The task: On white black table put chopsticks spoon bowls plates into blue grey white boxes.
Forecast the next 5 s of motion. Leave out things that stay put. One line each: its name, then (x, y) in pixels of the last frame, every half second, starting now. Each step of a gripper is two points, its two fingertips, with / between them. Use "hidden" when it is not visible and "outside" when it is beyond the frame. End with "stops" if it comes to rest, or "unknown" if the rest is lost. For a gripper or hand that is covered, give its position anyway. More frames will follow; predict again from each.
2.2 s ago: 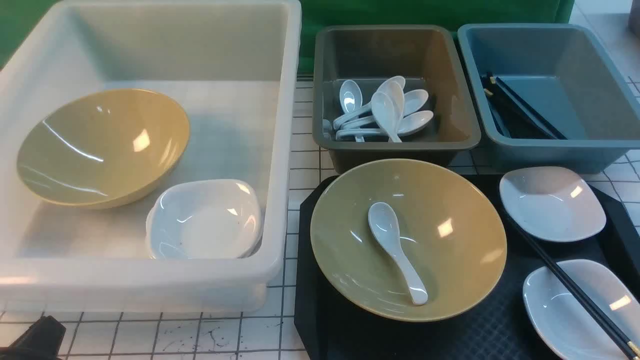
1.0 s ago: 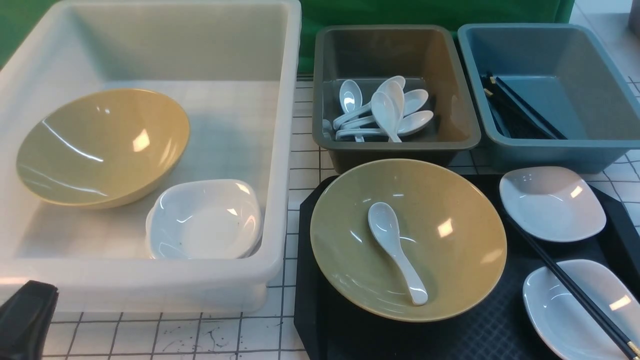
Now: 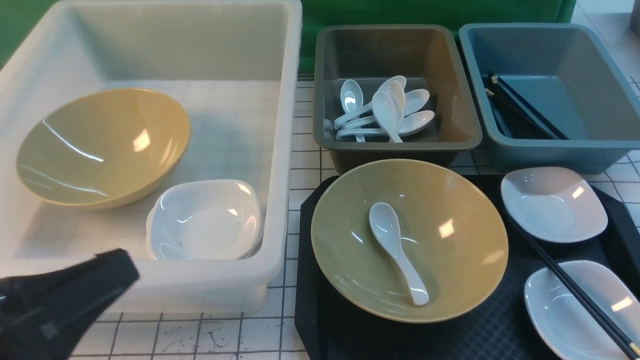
black chopsticks: (574, 288) (574, 288) (574, 288) (573, 288) (572, 289) (559, 222) (539, 112) (525, 63) (523, 109) stops
robot's left gripper: (120, 265)/(120, 265) (234, 273)/(234, 273) (275, 265)/(275, 265) (275, 261)/(275, 261) (278, 258)/(279, 258) (282, 208)/(282, 208) (285, 94)/(285, 94) (261, 59)/(261, 59) (285, 147)/(285, 147) (281, 231)/(281, 231) (281, 228)/(281, 228)
robot's right gripper: outside (607, 298)/(617, 293) (605, 285)/(625, 276) (565, 302)/(597, 287) (578, 317)/(586, 312) (624, 275)/(635, 271) (547, 43)/(557, 43) (508, 64)/(521, 66) (545, 19)/(558, 18) (545, 230)/(561, 221) (503, 306)/(540, 286)

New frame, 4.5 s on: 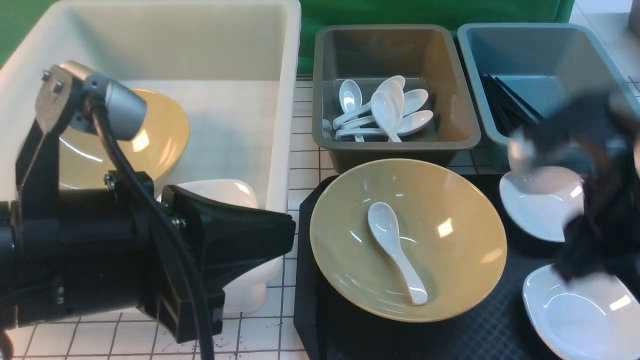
small white dish: (585, 313) (587, 314) (563, 306) (431, 260) (300, 215) (196, 181) (199, 197) (202, 214) stops
small white dish: (552, 204) (552, 204) (552, 204) (552, 204) (552, 204) (552, 204) (552, 204) (552, 204) (552, 204) (561, 212) (585, 233)
robot's left gripper: (281, 231)/(281, 231) (281, 228)/(281, 228) (281, 226)/(281, 226) (256, 216)/(256, 216) (1, 227)/(1, 227) outside outside (90, 249)/(90, 249) (157, 229)/(157, 230) stops
robot's right gripper: (545, 230)/(561, 221) (503, 306)/(540, 286) (526, 318)/(542, 308) (567, 265)/(572, 262) (244, 145)/(245, 139) (182, 196)/(182, 192) (179, 228)/(190, 190) (250, 119)/(269, 88) (515, 224)/(539, 202) (503, 221)/(530, 198) (506, 220)/(518, 208)

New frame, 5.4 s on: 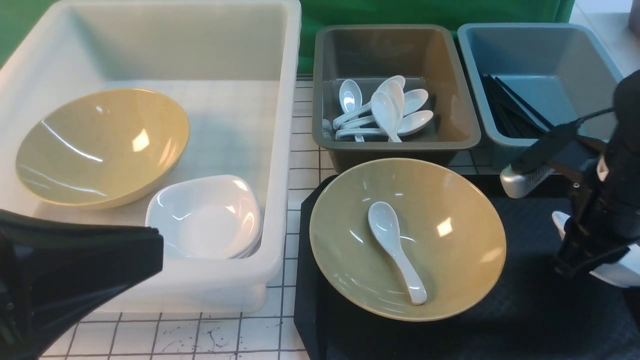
small white dish: (604, 249) (315, 179) (198, 179) (195, 205) (198, 215) stops
white soup spoon: (396, 250) (396, 250) (396, 250) (396, 250) (396, 250) (396, 250) (397, 250) (399, 248) (399, 229) (400, 127) (363, 34)
robot's left gripper: (149, 241)/(150, 241) (16, 212)/(17, 212) outside outside (117, 261)/(117, 261) (342, 265)/(342, 265) (418, 272)/(439, 273) (400, 251)/(441, 250) (387, 264)/(420, 263) (407, 152)/(412, 153) (364, 71)/(368, 71)
robot's right gripper: (559, 237)/(562, 234) (267, 122)/(268, 115) (179, 192)/(178, 187) (181, 227)/(182, 179) (282, 120)/(296, 98) outside outside outside outside outside outside

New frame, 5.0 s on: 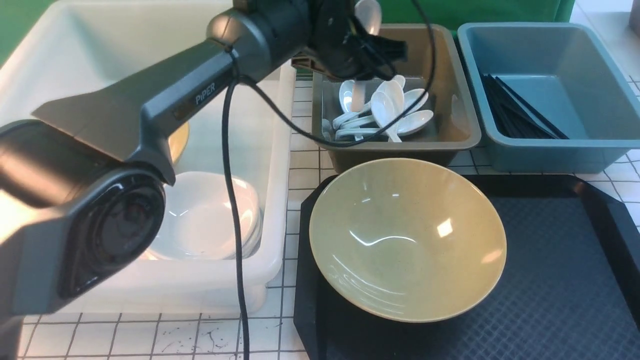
white soup spoon: (364, 30) (352, 93) hidden (349, 110) stops
large tan bowl: (408, 240) (408, 240) (408, 240) (406, 237) (343, 205) (230, 149) (116, 93) (87, 109) (98, 135) (101, 140) (101, 140)
robot's left gripper: (367, 70)/(371, 70) (356, 71)/(397, 71) (410, 124)/(411, 124) (450, 272)/(486, 301) (438, 274)/(453, 291) (544, 227)/(546, 228) (199, 54)/(201, 55) (156, 108)/(158, 109) (152, 117)/(183, 138) (156, 24)/(161, 25) (54, 224)/(54, 224)

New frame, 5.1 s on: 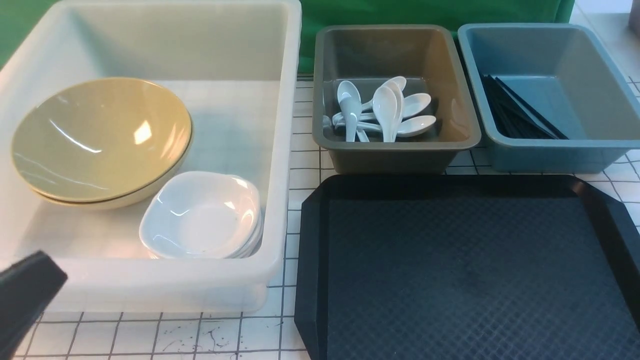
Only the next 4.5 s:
robot's left gripper: (47, 264)/(47, 264) (91, 309)/(91, 309) (123, 344)/(123, 344) outside outside outside outside (83, 318)/(83, 318) (51, 327)/(51, 327) (52, 327)/(52, 327)

